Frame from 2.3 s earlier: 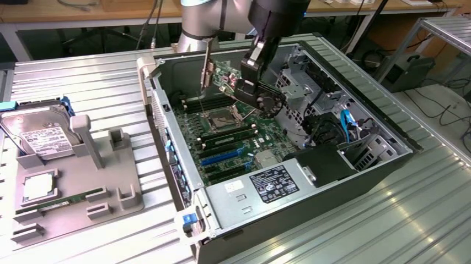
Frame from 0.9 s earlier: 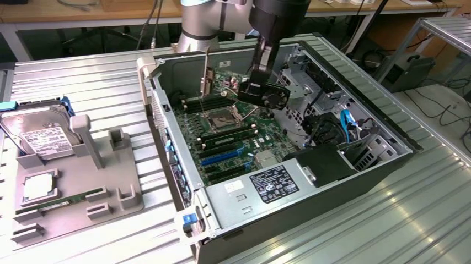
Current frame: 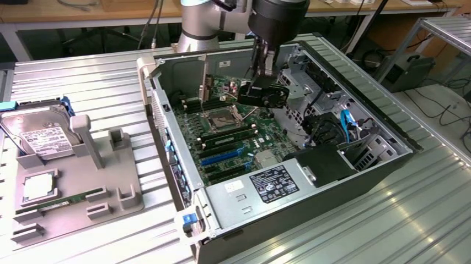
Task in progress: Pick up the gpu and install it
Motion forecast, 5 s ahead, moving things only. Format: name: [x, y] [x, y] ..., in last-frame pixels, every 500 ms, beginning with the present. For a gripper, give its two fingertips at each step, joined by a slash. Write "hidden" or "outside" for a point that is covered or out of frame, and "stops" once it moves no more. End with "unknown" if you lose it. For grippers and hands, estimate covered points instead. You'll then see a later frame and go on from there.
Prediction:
graphics card with black fan: [244, 90] [243, 94] [243, 97] [242, 101] [241, 104] [241, 107] [241, 111] [241, 114] [237, 120] [233, 126] [229, 132]
gripper: [253, 89]/[254, 95] [252, 90]/[253, 97] [252, 93]/[253, 100] [251, 96]/[253, 102] [250, 98]/[253, 105] [249, 101]/[252, 107] [249, 104]/[252, 110] [251, 108]/[255, 115] [251, 114]/[254, 120] [244, 121]/[247, 128] [236, 127]/[239, 134]

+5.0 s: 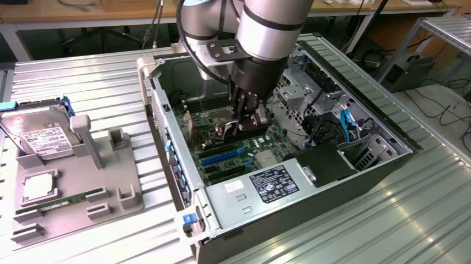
graphics card with black fan: [229, 132] [227, 135] [226, 137] [224, 139] [223, 142] [222, 143] stops
gripper: [236, 127]/[239, 134] [234, 130]/[237, 136] [233, 132]/[236, 139] [232, 135]/[235, 142] [230, 138]/[233, 144] [228, 139]/[232, 145] [228, 140]/[231, 146] [228, 141]/[231, 148] stops

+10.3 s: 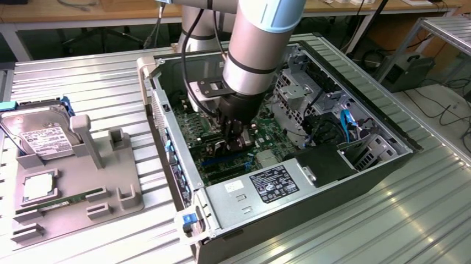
gripper: [223, 146]/[226, 152] [223, 145]/[226, 151] [223, 146]/[226, 152] [223, 146]/[226, 153] [224, 147]/[227, 154] [224, 149]/[227, 155] [223, 148]/[227, 157] [224, 142]/[229, 151] [226, 136]/[229, 143] [227, 138]/[228, 139] [227, 139]/[228, 139]

